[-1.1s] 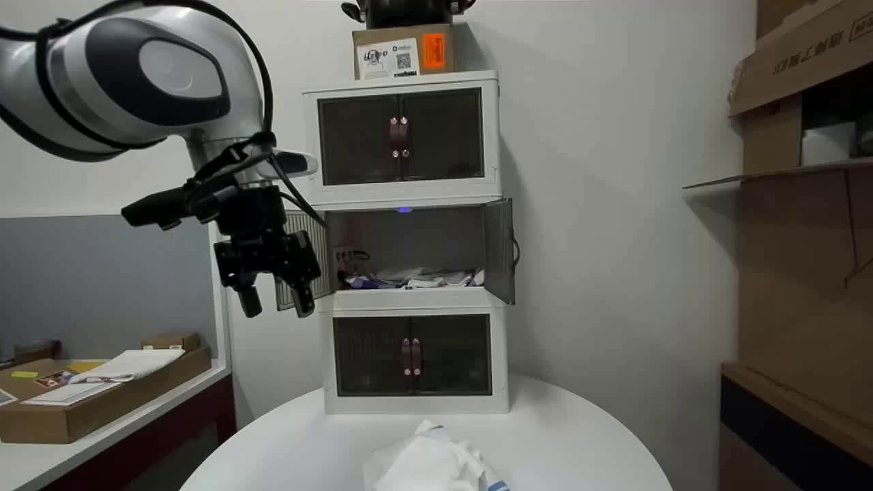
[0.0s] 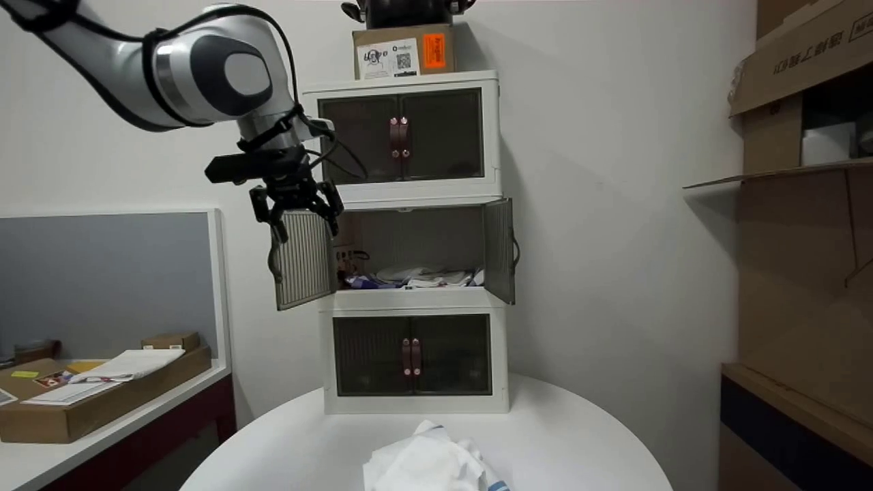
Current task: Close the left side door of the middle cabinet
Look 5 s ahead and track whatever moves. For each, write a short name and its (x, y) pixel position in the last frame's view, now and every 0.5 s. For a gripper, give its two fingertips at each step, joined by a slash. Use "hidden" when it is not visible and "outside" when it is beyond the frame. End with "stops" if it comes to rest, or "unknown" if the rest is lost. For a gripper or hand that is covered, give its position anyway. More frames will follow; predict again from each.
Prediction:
translucent dark cabinet door: (303, 258) (305, 258) (305, 258) (315, 257) (334, 255) (353, 253) (360, 252) stops
gripper: (334, 237)/(289, 241) (311, 213)/(268, 206) (320, 209)/(279, 207) (335, 229)/(298, 238) (350, 221)/(316, 238) (374, 188)/(346, 214) (383, 165)/(359, 193) (373, 217)/(340, 230) (391, 242)/(357, 247) (397, 237)/(363, 240) (394, 235)/(361, 237)

